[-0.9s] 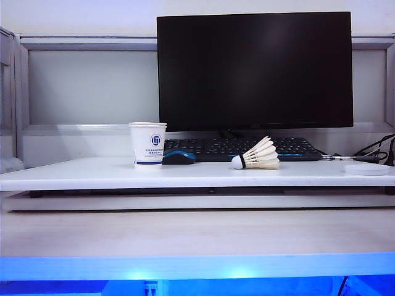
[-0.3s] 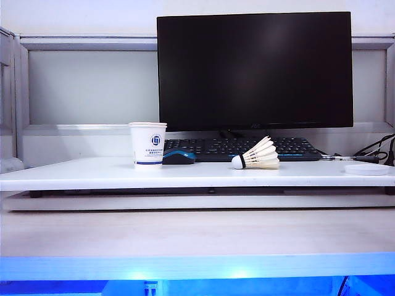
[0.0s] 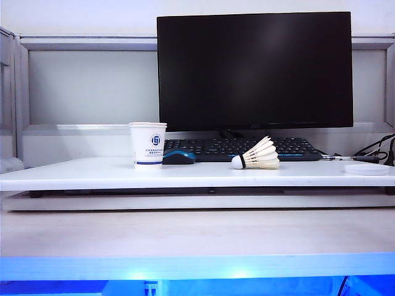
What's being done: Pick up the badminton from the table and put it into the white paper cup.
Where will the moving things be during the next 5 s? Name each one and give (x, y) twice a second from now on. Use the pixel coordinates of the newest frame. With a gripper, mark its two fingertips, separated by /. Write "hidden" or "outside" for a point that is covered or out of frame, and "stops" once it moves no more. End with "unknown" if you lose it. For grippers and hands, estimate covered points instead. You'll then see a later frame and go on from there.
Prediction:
white badminton shuttlecock: (258, 155) (258, 155) (258, 155) (258, 155) (258, 155) (258, 155) (258, 155) (252, 149) (242, 138) (201, 100) (180, 90)
black robot gripper: outside outside outside (375, 35)/(394, 49) (313, 73)/(339, 89) (273, 108)/(303, 122) (259, 128)/(287, 140) (248, 131)/(265, 139) (236, 125)/(241, 129) (201, 86)/(205, 89) (180, 75)/(184, 79)

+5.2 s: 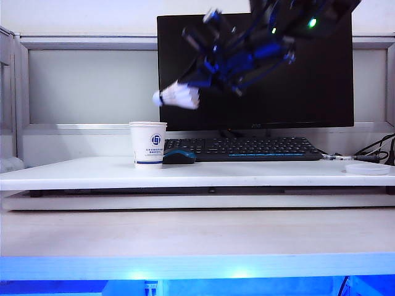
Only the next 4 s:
white badminton shuttlecock: (178, 96) (164, 101) (150, 138) stops
black robot gripper: (178, 81)/(181, 85) (162, 83)/(169, 87) (171, 71)/(178, 76) (238, 50)/(242, 53) (302, 61)/(307, 63) (333, 113)/(336, 116) (373, 119)/(375, 122) outside outside

